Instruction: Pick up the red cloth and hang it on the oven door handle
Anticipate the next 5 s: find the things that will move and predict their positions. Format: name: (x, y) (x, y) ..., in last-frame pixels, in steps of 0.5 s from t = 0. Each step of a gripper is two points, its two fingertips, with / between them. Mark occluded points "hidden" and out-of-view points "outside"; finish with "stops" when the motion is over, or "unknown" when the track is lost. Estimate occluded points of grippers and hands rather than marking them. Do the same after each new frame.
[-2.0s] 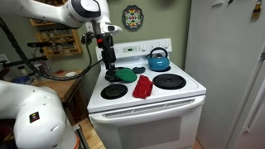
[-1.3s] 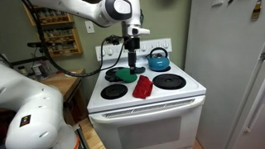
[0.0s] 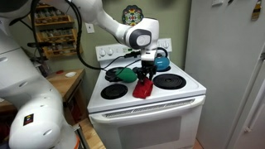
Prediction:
red cloth: (143, 87) (142, 87) (138, 86) (130, 86) (131, 89) (134, 98) (137, 104) (143, 107) (147, 103) (147, 101) (145, 104)
gripper: (143, 85)/(150, 81) (144, 83)/(145, 83) (138, 78)/(139, 78) (127, 76)/(127, 76) (127, 79)/(128, 79) (131, 88)/(131, 88) (133, 93)/(134, 94) (141, 98)/(142, 98) (147, 94)/(148, 94) (144, 90)/(145, 91) (143, 94)/(144, 94)

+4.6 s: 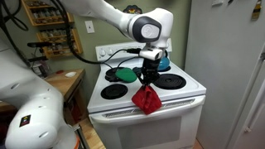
red cloth: (147, 100) (145, 105) (146, 101) (146, 98) (143, 101) (142, 108) (144, 116) (145, 121) stops
gripper: (144, 90)/(145, 90) (143, 95)/(144, 95) (145, 90)/(145, 90) (144, 87)/(145, 87) (142, 91)/(143, 91) (143, 100)/(144, 100) (148, 111)/(149, 111) (150, 116)/(151, 116) (151, 120)/(153, 120) (148, 120)/(158, 122) (146, 111)/(160, 110)

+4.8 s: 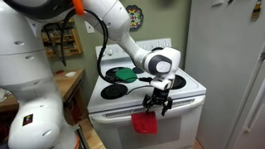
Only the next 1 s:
gripper: (147, 115)/(162, 116) (140, 102)/(153, 99) (137, 90)/(146, 85)

